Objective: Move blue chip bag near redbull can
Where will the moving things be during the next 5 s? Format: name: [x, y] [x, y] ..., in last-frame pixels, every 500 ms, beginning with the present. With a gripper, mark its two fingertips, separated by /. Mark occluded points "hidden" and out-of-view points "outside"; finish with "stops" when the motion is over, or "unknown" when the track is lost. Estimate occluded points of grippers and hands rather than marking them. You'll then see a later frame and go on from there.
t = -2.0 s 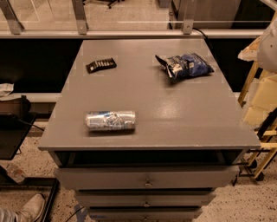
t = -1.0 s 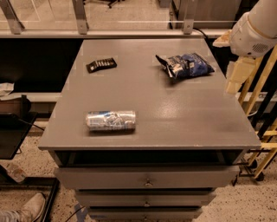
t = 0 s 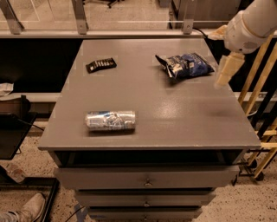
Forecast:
blue chip bag: [185, 66] [185, 66] [185, 66] [185, 67] [185, 67] [184, 66] [179, 64] [176, 64] [173, 65] [171, 62] [166, 66]
robot gripper with yellow fingers: [217, 87]/[208, 37] [205, 83]/[197, 37] [197, 84]/[189, 41] [190, 79]/[187, 55] [188, 73]/[186, 60] [187, 67]/[185, 58] [183, 62]/[181, 55] [179, 63]/[178, 55] [176, 64]/[175, 56] [173, 61]/[173, 54] [168, 65]/[168, 58]

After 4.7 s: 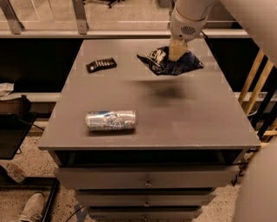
blue chip bag: [171, 62] [166, 68] [167, 75] [166, 82] [165, 88] [164, 93] [163, 96] [162, 99] [161, 100] [160, 100] [160, 102]
robot gripper with yellow fingers: [172, 60]/[172, 53] [167, 67]/[168, 60] [167, 73]/[168, 66] [167, 79]/[167, 72] [166, 86]/[167, 78] [165, 91]/[166, 83] [164, 94]/[164, 87] [162, 97]/[163, 89] [162, 98]/[163, 90] [161, 98]/[163, 91] [157, 105]/[164, 85]

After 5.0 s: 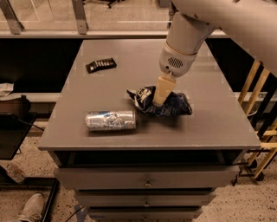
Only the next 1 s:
robot gripper with yellow fingers: [157, 105]/[164, 85] [156, 113]/[168, 72] [161, 112]/[174, 71]

